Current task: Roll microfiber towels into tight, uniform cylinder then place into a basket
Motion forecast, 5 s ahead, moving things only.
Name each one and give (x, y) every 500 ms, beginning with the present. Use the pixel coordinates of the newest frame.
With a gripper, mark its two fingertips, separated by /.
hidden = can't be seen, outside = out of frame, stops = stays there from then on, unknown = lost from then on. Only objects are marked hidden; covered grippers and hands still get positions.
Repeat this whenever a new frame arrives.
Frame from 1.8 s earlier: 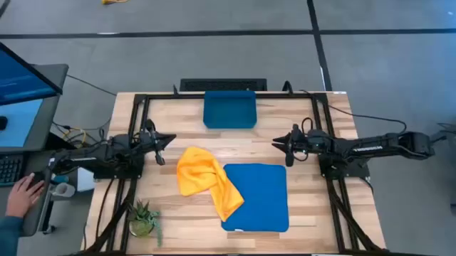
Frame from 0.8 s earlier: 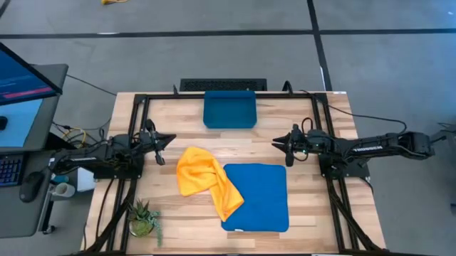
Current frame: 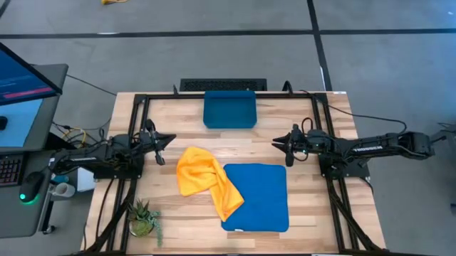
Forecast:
robot's right gripper: (271, 144)/(273, 140) (271, 144)/(273, 140) (271, 144)/(273, 140) (271, 144)/(273, 140) (271, 144)/(273, 140) (271, 144)/(273, 140) (271, 144)/(273, 140) (271, 144)/(272, 140) (271, 139)/(272, 135) (260, 154)/(259, 147) (240, 159)/(241, 153)

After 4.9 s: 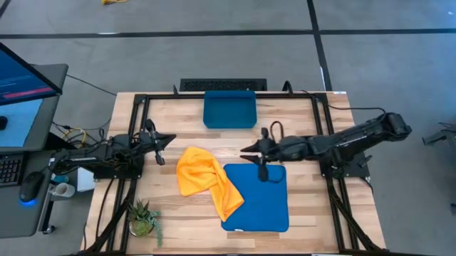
yellow microfiber towel: (208, 181) (208, 181) (208, 181) (208, 181) (208, 181) (208, 181) (207, 180) (194, 169) (192, 165) (194, 164) (195, 163)
robot's right gripper: (240, 157)/(241, 151) (236, 172)/(237, 167) (222, 178)/(225, 169) (222, 178)/(226, 169) (220, 180)/(224, 172) (219, 177)/(223, 171) (214, 170)/(214, 170) (191, 151)/(192, 151) (195, 158)/(196, 156) (199, 151)/(202, 144) (217, 157)/(219, 149)

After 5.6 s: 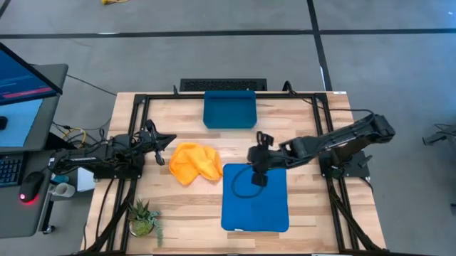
robot's left gripper: (177, 136)/(177, 136) (177, 136)/(177, 136) (177, 137)/(178, 142) (177, 132)/(178, 140) (207, 148)/(206, 158) (221, 184)/(220, 193) (233, 208)/(230, 217) (231, 219)/(228, 227) (231, 222)/(227, 231) (230, 222)/(227, 231) (229, 219)/(228, 221)
robot's right gripper: (248, 163)/(250, 155) (263, 161)/(265, 153) (276, 167)/(277, 160) (279, 180)/(279, 172) (280, 184)/(280, 176) (281, 185)/(280, 177) (282, 193)/(281, 184) (277, 212)/(275, 204) (272, 206)/(271, 198) (271, 205)/(270, 197) (276, 213)/(274, 205)

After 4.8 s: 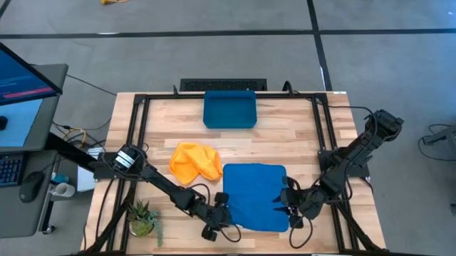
robot's left gripper: (229, 217)/(227, 224) (230, 219)/(229, 220) (229, 218)/(229, 218) (230, 219)/(230, 219) (230, 218)/(230, 218) (230, 217)/(230, 217) (229, 214)/(228, 214) stops
robot's right gripper: (274, 210)/(272, 202) (278, 217)/(276, 209) (282, 225)/(280, 215) (280, 225)/(279, 216) (282, 232)/(280, 223) (278, 231)/(277, 224) (278, 226)/(278, 225) (278, 221)/(277, 215) (278, 218)/(276, 211) (283, 231)/(278, 221) (280, 231)/(277, 222)

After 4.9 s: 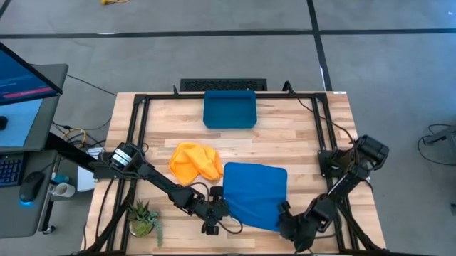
robot's left gripper: (228, 214)/(228, 214) (228, 217)/(228, 217) (229, 224)/(229, 224) (226, 218)/(226, 218) (227, 191)/(227, 192) (229, 183)/(229, 183) (228, 182)/(229, 183) (228, 179)/(229, 183) (231, 195)/(231, 199) (231, 191)/(230, 196) (230, 181)/(230, 185)
robot's right gripper: (280, 233)/(276, 223) (279, 227)/(279, 227) (282, 231)/(281, 230) (287, 229)/(287, 229) (282, 205)/(282, 205) (280, 193)/(280, 193) (279, 191)/(279, 189) (282, 183)/(285, 175) (277, 198)/(279, 190) (276, 198)/(276, 194) (276, 191)/(276, 189)

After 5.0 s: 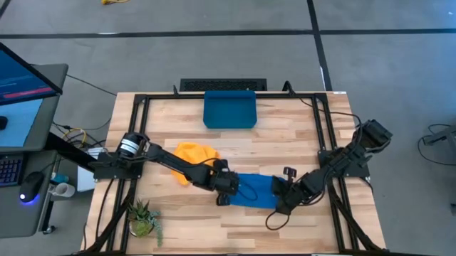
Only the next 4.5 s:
blue microfiber towel: (254, 191) (254, 190) (254, 191) (254, 191) (262, 177) (263, 177) (264, 179) (265, 183) (267, 192) (267, 192)
robot's left gripper: (230, 181)/(230, 185) (231, 176)/(232, 180) (233, 188)/(233, 192) (234, 189)/(234, 193) (233, 188)/(233, 192) (232, 187)/(232, 191) (231, 186)/(231, 191) (232, 185)/(232, 189) (248, 192)/(247, 197) (257, 186)/(257, 191)
robot's right gripper: (276, 191)/(276, 189) (276, 178)/(277, 178) (276, 195)/(276, 194) (277, 203)/(277, 203) (293, 167)/(293, 166) (269, 188)/(269, 188) (251, 199)/(251, 198) (258, 213)/(258, 212) (269, 213)/(269, 212) (277, 173)/(277, 172)

